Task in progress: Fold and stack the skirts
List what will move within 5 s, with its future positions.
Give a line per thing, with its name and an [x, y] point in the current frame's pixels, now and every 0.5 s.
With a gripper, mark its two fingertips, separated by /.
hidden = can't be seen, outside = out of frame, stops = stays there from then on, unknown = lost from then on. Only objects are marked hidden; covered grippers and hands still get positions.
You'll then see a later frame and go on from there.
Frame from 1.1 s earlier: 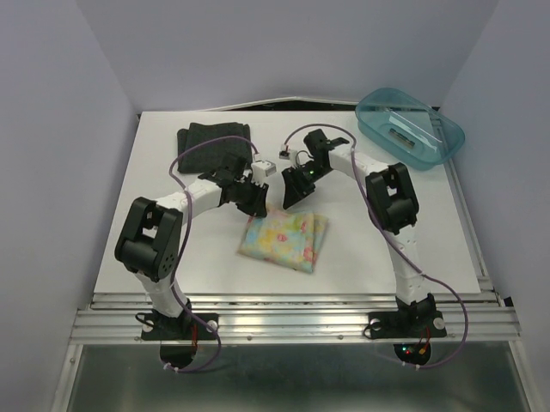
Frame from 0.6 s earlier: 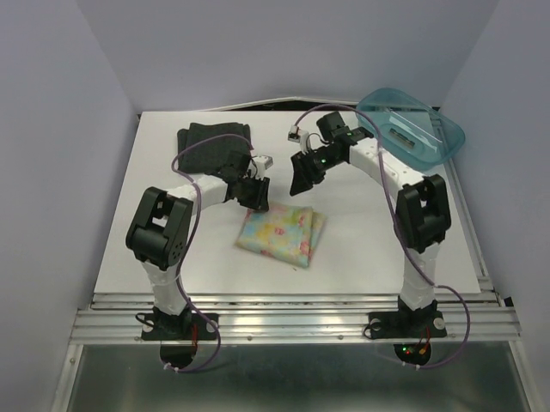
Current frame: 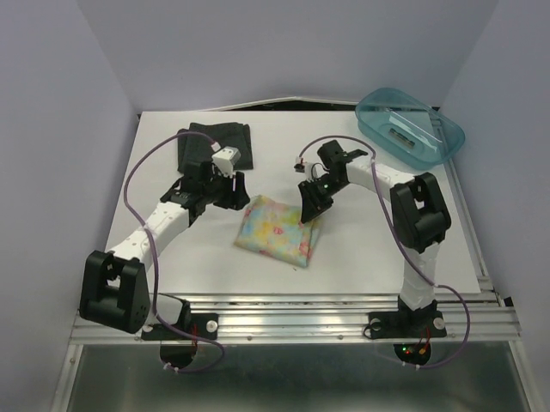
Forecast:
pastel floral skirt: [279, 231] [292, 219] [292, 219] [292, 219] [292, 219] [292, 217] [290, 211] [292, 209] [292, 205] [291, 200] [289, 189]
robot's left gripper: [234, 195]/[248, 199] [221, 201]/[237, 201] [210, 203]/[226, 200] [206, 205]/[222, 200] [205, 204]/[222, 198] [218, 211]/[235, 207] [244, 221]/[256, 217] [259, 219]/[270, 215] [264, 216]/[276, 212] [270, 207]/[278, 202] [269, 202]/[278, 197]
robot's right gripper: [301, 222]/[305, 220] [312, 194]/[319, 191] [287, 170]/[298, 165] [253, 195]/[263, 189] [256, 206]/[264, 201] [262, 199]/[262, 199] [262, 183]/[262, 183] [262, 185]/[262, 185] [264, 183]/[264, 183] [269, 167]/[269, 167] [266, 169]/[266, 169]

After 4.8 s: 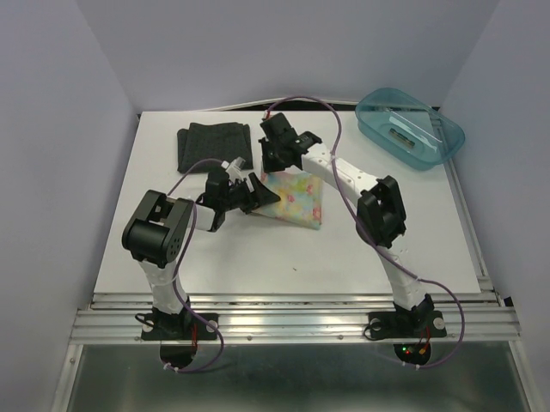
pastel floral skirt: [290, 198] [288, 176] [283, 151] [263, 138] [244, 134] [231, 131] [222, 138] [219, 140] stops
robot's left gripper: [269, 203]/[279, 197] [271, 190]/[271, 190] [266, 152]/[266, 152] [243, 132]/[244, 132] [233, 128]/[234, 128] [216, 130]/[216, 130] [206, 151]/[207, 150] [184, 145]/[199, 141] [155, 107]/[181, 107] [219, 163]/[242, 177] [213, 196]/[235, 211]
robot's right gripper: [267, 168]/[267, 168] [259, 169]/[280, 166] [329, 136]/[356, 140] [328, 147]/[356, 149] [327, 148]/[354, 149] [327, 148]/[353, 150] [324, 152]/[350, 153] [324, 153]/[350, 153] [326, 150]/[353, 148] [340, 195]/[366, 189] [346, 229]/[371, 221]

